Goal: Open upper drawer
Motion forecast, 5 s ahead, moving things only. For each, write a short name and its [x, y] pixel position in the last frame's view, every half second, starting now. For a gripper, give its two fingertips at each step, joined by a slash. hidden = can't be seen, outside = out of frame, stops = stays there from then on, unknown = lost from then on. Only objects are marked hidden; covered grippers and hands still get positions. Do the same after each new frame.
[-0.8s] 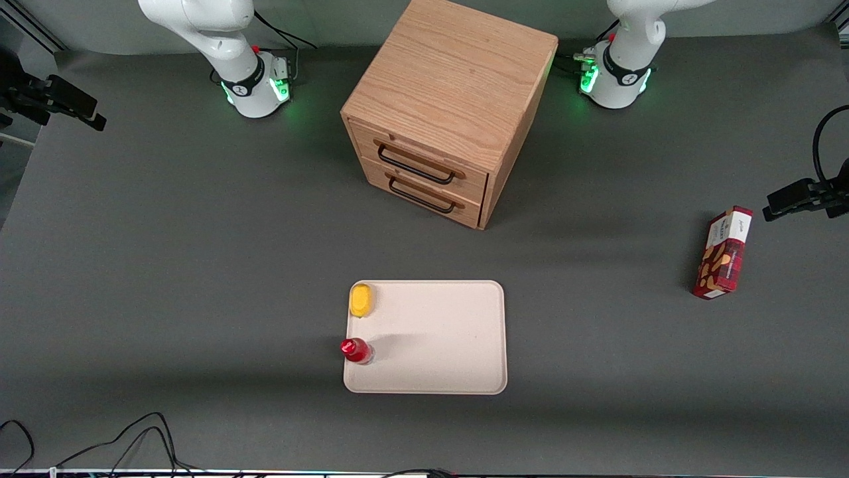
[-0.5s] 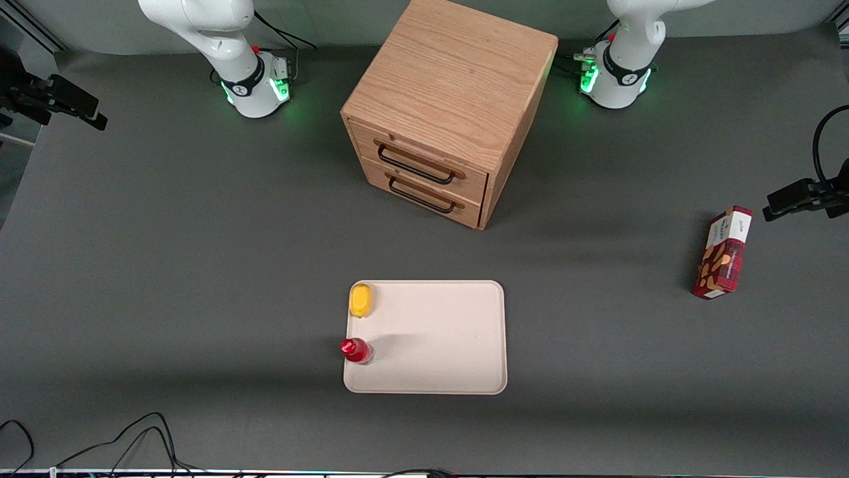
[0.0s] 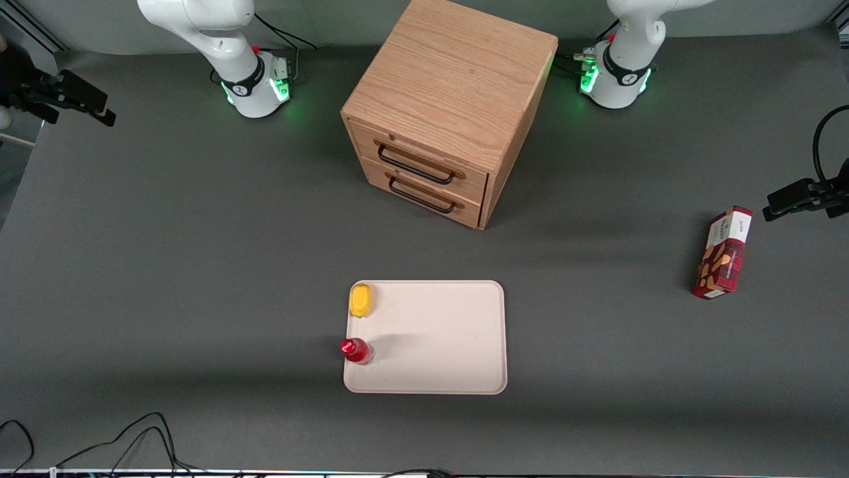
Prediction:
upper wooden drawer with black handle: [442, 114] [442, 114] [442, 114] [442, 114] [442, 114] [442, 114] [442, 114] [431, 135] [414, 169] [403, 189] [394, 205]
gripper: [59, 120]/[111, 123] [135, 110]/[185, 84] [288, 109]/[316, 62] [359, 177]/[376, 134] [385, 202]/[400, 163] [400, 201]/[414, 162] [403, 207]/[418, 169] [393, 232]/[409, 195] [362, 266]/[381, 230] [352, 290]/[372, 255] [343, 308]/[364, 274]

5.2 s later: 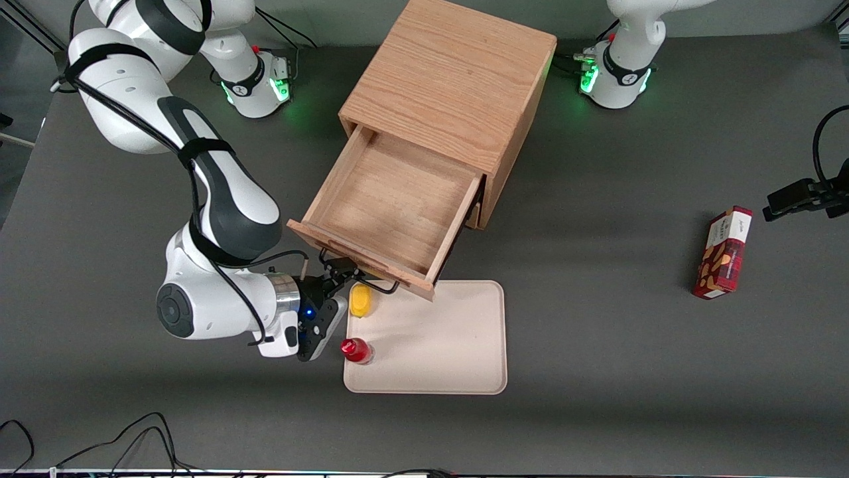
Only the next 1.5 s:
gripper: [342, 310]/[362, 276] [317, 314]/[341, 275] [223, 264]/[270, 232] [70, 154]/[128, 143]

